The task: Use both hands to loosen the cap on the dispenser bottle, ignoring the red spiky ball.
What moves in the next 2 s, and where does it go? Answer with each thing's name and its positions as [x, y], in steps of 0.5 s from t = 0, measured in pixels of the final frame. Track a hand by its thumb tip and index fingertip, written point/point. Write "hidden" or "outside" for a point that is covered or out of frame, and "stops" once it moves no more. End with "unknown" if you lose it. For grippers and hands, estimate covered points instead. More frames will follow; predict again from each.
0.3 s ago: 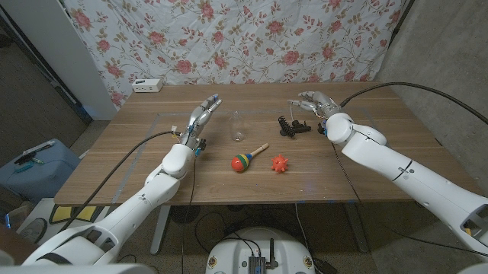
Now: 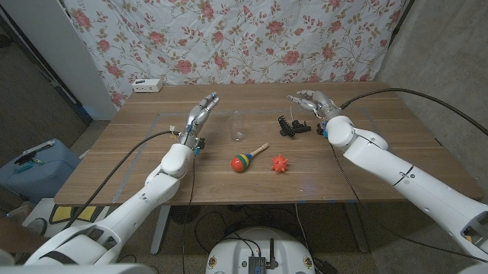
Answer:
right robot hand: [287, 97]/[297, 93] [289, 90]/[296, 88] [294, 94]/[296, 84] [298, 98]/[297, 81] [297, 97]/[300, 79]

